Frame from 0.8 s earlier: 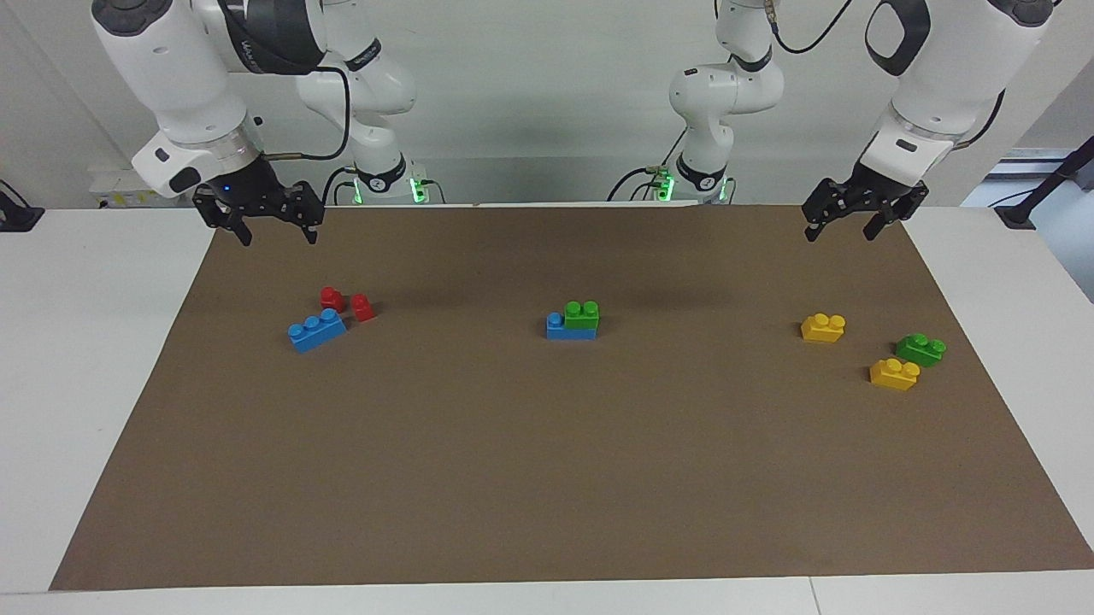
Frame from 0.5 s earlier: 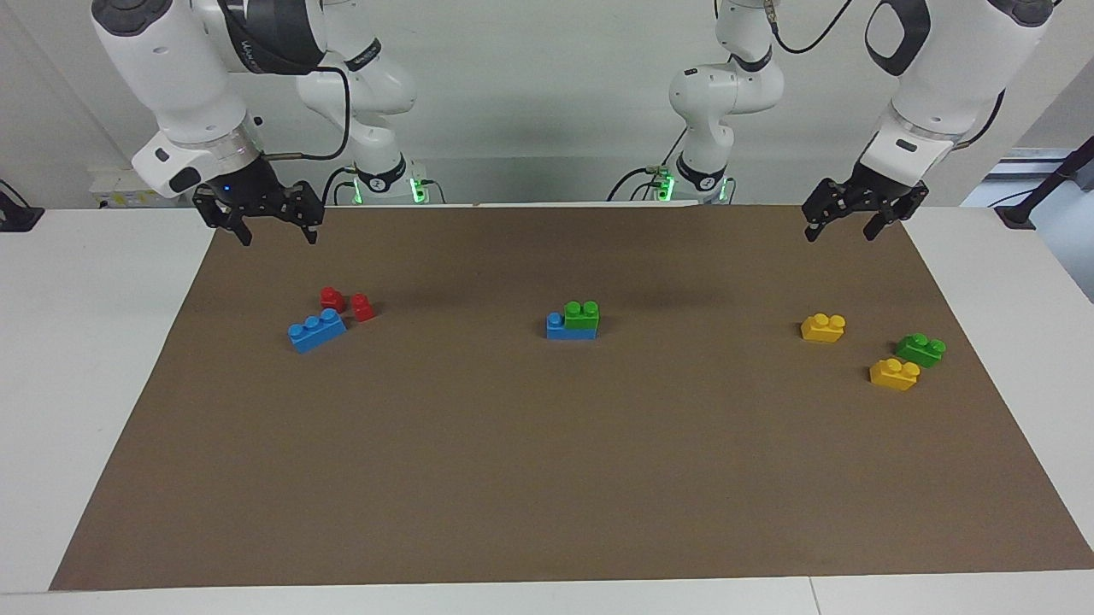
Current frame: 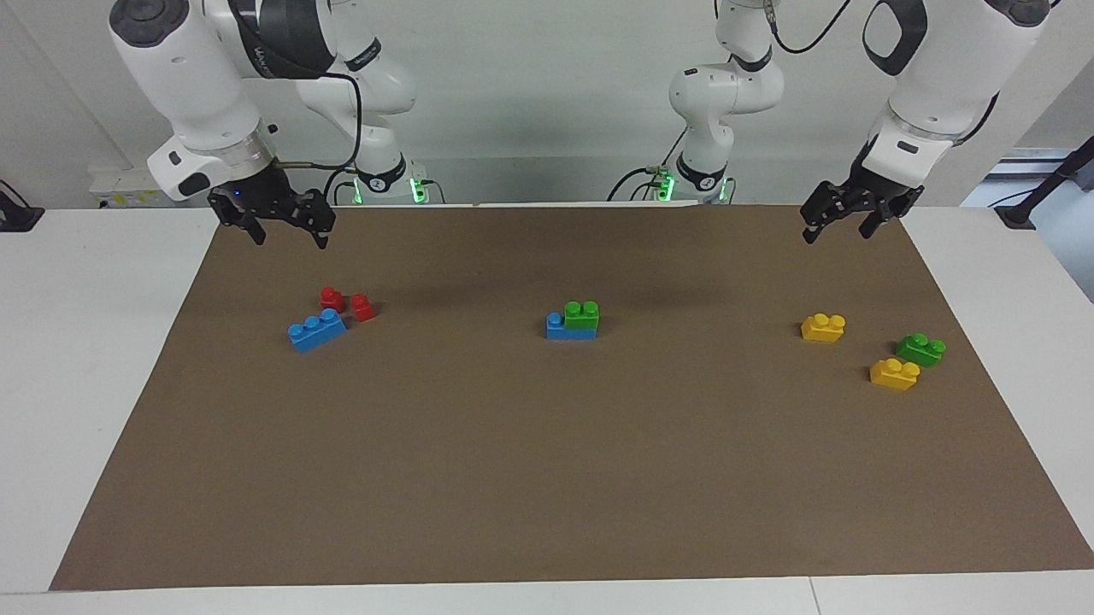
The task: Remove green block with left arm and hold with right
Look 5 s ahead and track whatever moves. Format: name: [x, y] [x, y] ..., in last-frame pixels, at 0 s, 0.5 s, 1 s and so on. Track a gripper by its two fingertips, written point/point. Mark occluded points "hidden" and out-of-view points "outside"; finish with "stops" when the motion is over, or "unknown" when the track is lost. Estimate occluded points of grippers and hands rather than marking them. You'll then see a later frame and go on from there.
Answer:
green block: [581, 314] [581, 314] [581, 314] [581, 314] [581, 314] [581, 314] [581, 315] [581, 316] [581, 316] [582, 317] [607, 304]
robot's left gripper: [812, 239]/[864, 233] [781, 248]/[820, 229] [708, 256]/[727, 224] [660, 273]/[661, 237] [621, 306]/[615, 268] [607, 323]/[598, 286] [597, 334]/[588, 298] [595, 335]/[587, 299] [594, 336]/[585, 301] [587, 328]/[584, 315] [612, 312]/[609, 299]
robot's right gripper: [266, 241]/[323, 245] [367, 240]/[400, 267] [471, 265]/[478, 305] [520, 283]/[522, 322] [537, 298]/[538, 334] [546, 309]/[547, 344] [555, 313]/[556, 345] [558, 326]/[558, 339] stops

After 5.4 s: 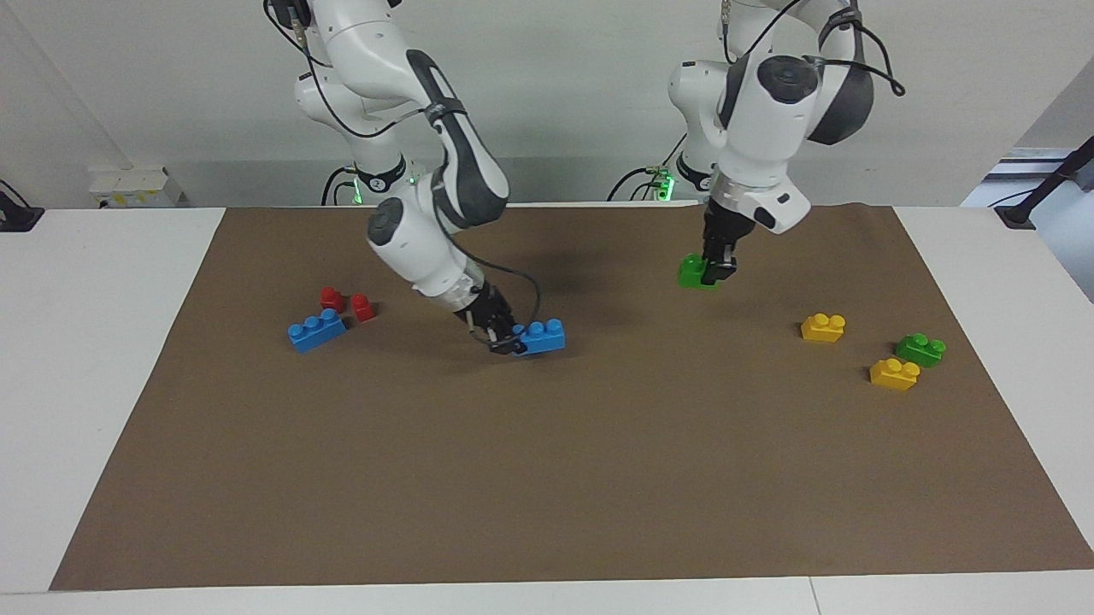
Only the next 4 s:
green block: [697, 272] [791, 283] [811, 340] [806, 377] [805, 385] stops
long blue block: [538, 337] [382, 353] [368, 360] stops
robot's left gripper: [706, 284]/[703, 269] [802, 296]/[801, 282] [830, 358]/[830, 344] [813, 395]/[815, 382] [816, 401]/[820, 380] [837, 399]/[850, 364] [861, 332]/[900, 308] [853, 246]/[908, 236] [831, 224]/[885, 218]
robot's right gripper: [524, 337]/[526, 350] [369, 354]/[369, 368] [356, 364]/[356, 378] [355, 363]/[355, 379] [347, 345]/[350, 381] [275, 290]/[315, 306] [229, 237]/[290, 235] [227, 235]/[289, 233] [217, 241]/[281, 241]

